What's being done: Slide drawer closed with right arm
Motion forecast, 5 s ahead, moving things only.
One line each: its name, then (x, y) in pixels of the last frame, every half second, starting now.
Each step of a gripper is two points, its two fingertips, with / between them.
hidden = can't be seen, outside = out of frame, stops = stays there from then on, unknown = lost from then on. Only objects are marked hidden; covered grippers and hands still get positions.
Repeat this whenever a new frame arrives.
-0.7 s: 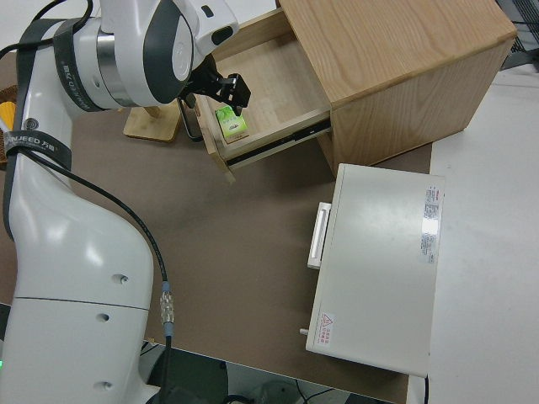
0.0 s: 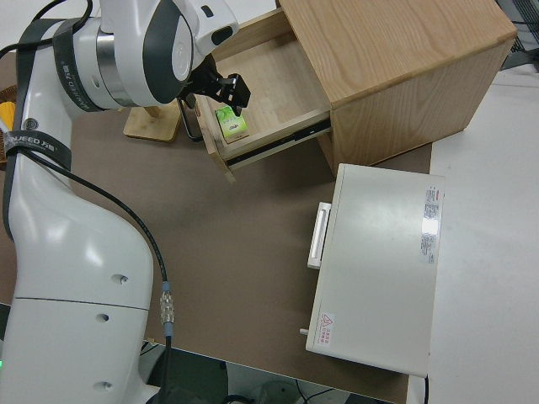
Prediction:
wooden drawer with black handle: (251, 95) (251, 95) (251, 95) (251, 95) (251, 95) (251, 95) (251, 95) (253, 94) (259, 92) (264, 89) (276, 83)
black robot gripper: (238, 114)/(191, 107) (228, 116)/(201, 112) (218, 118)/(210, 117) (194, 124)/(189, 124) (168, 131)/(162, 131) (144, 137)/(139, 137) (151, 140)/(146, 141) (162, 139)/(157, 141) (178, 134)/(173, 136) (194, 129)/(189, 130) (219, 123)/(214, 125)

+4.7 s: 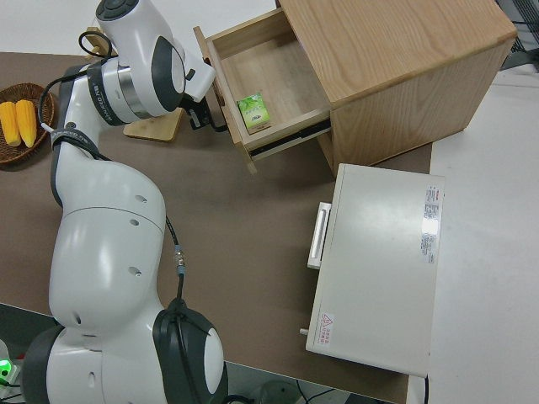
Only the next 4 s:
wooden drawer with black handle: (266, 88) (281, 80) (296, 72) (308, 66) stops
black robot gripper: (199, 127)/(194, 129) (229, 122)/(224, 123) (260, 116)/(255, 118) (279, 113)/(274, 114) (248, 116)/(244, 118) (218, 120)/(214, 121) (199, 126)/(195, 126) (211, 136)/(206, 135) (242, 138)/(209, 133)

